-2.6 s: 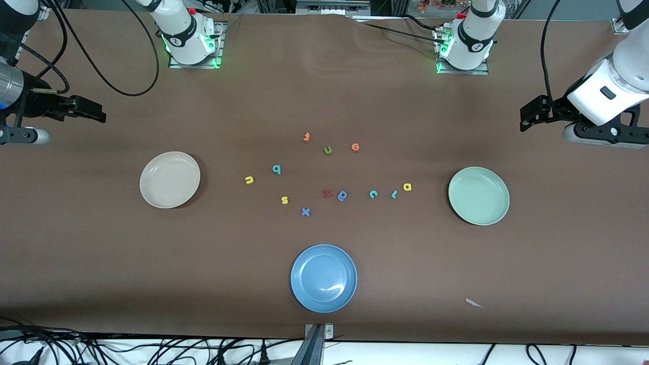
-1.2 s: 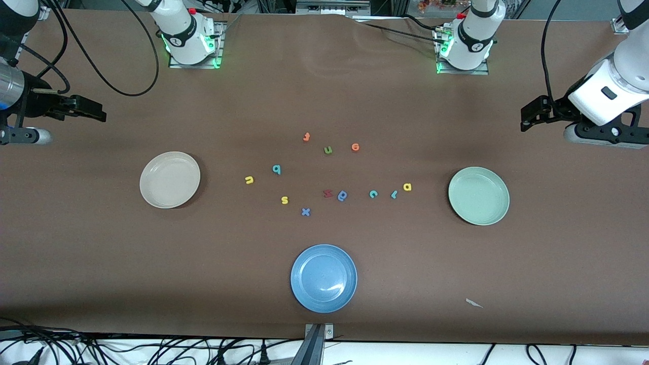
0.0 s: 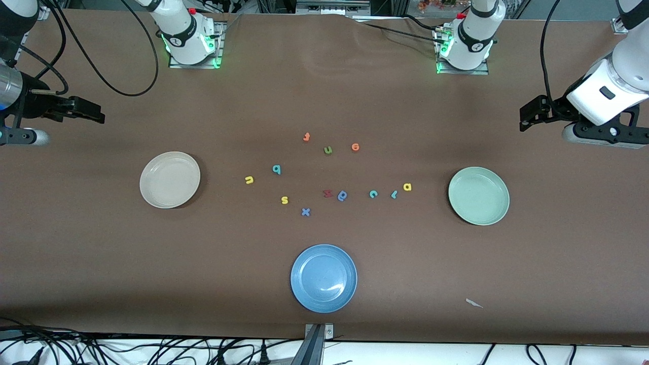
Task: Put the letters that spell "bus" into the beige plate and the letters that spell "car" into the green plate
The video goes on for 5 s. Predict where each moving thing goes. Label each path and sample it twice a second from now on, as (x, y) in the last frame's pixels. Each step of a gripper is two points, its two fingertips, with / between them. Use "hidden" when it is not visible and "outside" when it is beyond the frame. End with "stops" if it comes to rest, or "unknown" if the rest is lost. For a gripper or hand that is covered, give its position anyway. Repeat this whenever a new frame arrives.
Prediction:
robot's left gripper: (522, 127)/(563, 131) (522, 127)/(563, 131) (521, 127)/(562, 131) (521, 127)/(562, 131) (521, 127)/(562, 131) (521, 126)/(562, 131) (519, 127)/(559, 131) (486, 165)/(521, 170) (437, 201)/(466, 209) (399, 185)/(424, 192) (400, 185)/(416, 190)
robot's right gripper: (65, 118)/(102, 120) (64, 122)/(101, 123) (64, 122)/(101, 124) (64, 122)/(101, 124) (64, 123)/(101, 124) (64, 123)/(101, 124) (64, 123)/(102, 124) (70, 127)/(106, 128) (110, 144)/(143, 148) (182, 161)/(210, 167) (233, 159)/(259, 165)

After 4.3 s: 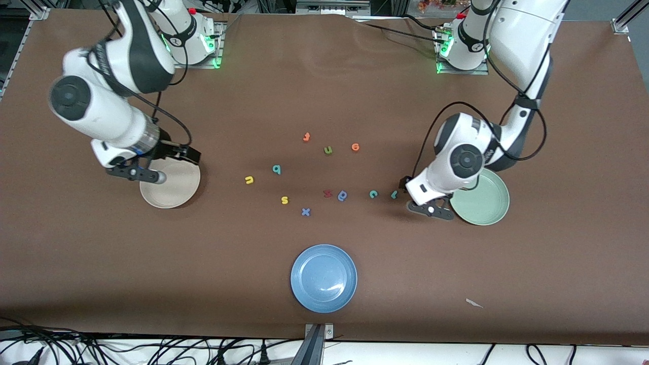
robot's left gripper: (406, 190)/(432, 197) (399, 185)/(418, 190) (404, 187)/(412, 190) (407, 188)/(415, 190) (460, 201)/(470, 204) (454, 201)/(471, 207) (405, 187)/(429, 201) (389, 189)/(405, 200) (389, 192)/(399, 199) (406, 201)/(411, 204) (460, 203)/(465, 205)
robot's right gripper: (165, 157)/(195, 162) (221, 160)/(247, 166) (246, 163)/(272, 169) (258, 165)/(282, 169) (261, 167)/(283, 170) (266, 168)/(284, 171) (269, 169)/(281, 171) (272, 170)/(280, 171) (255, 178)/(263, 178) (199, 187)/(207, 186) (160, 180)/(169, 179)

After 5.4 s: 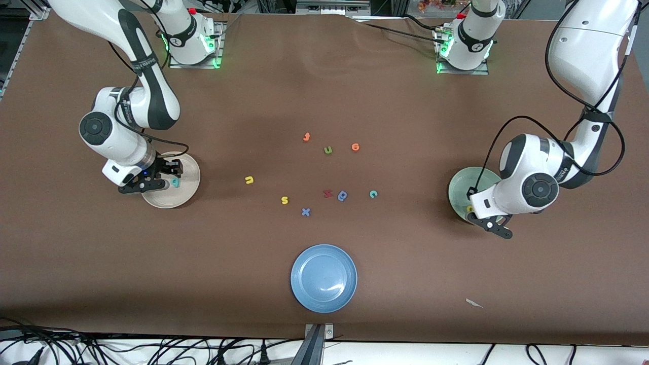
teal letter c: (373, 194) (373, 194) hidden hidden hidden hidden hidden hidden hidden hidden (478, 202)
robot's left gripper: (474, 201)/(483, 206) (428, 191)/(453, 207) (371, 180)/(395, 193) (368, 189)/(384, 198) (369, 190)/(382, 197) (370, 193)/(377, 197) (388, 202)/(394, 205) (457, 205)/(464, 208) (469, 196)/(484, 204) (462, 190)/(490, 205) (483, 168)/(518, 181)
robot's right gripper: (160, 178)/(178, 176) (175, 177)/(202, 177) (218, 184)/(244, 188) (235, 183)/(260, 188) (236, 182)/(257, 186) (240, 181)/(256, 184) (243, 182)/(254, 184) (244, 182)/(252, 184) (245, 182)/(252, 184) (227, 186)/(236, 187) (177, 181)/(186, 181)

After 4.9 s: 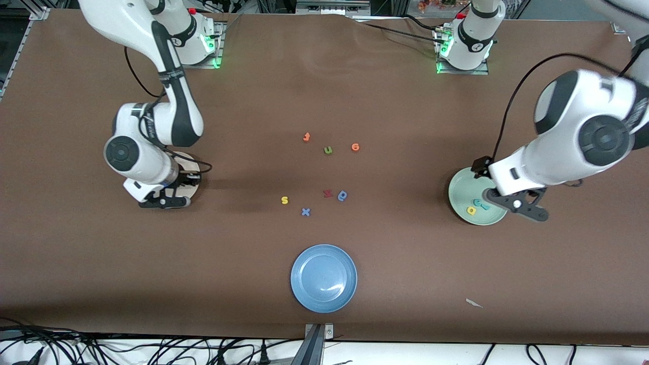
robot's left gripper: (479, 173)/(512, 187) (510, 145)/(553, 155) (512, 130)/(552, 137) (513, 122)/(553, 128) stops
robot's right gripper: (183, 183)/(191, 183) (162, 174)/(177, 172) (190, 183)/(217, 184) (235, 193)/(262, 197) (260, 197)/(286, 202) (269, 195)/(294, 198) (268, 197)/(290, 199) (271, 198)/(289, 199) (276, 199)/(288, 200) (280, 199)/(286, 199) (271, 198)/(278, 199)

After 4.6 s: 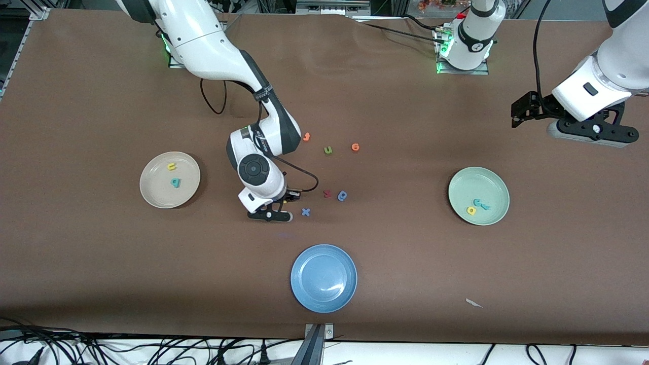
yellow letter s: (285, 200) hidden (206, 193) (190, 183) (174, 173) stops
robot's right gripper: (280, 199)/(286, 199) (260, 199)/(266, 200) (204, 192)/(210, 191) (164, 173)/(173, 172) (150, 169)/(177, 167) (148, 165)/(176, 166) (117, 156)/(149, 157) (96, 127)/(130, 128) (78, 117)/(115, 118) stops

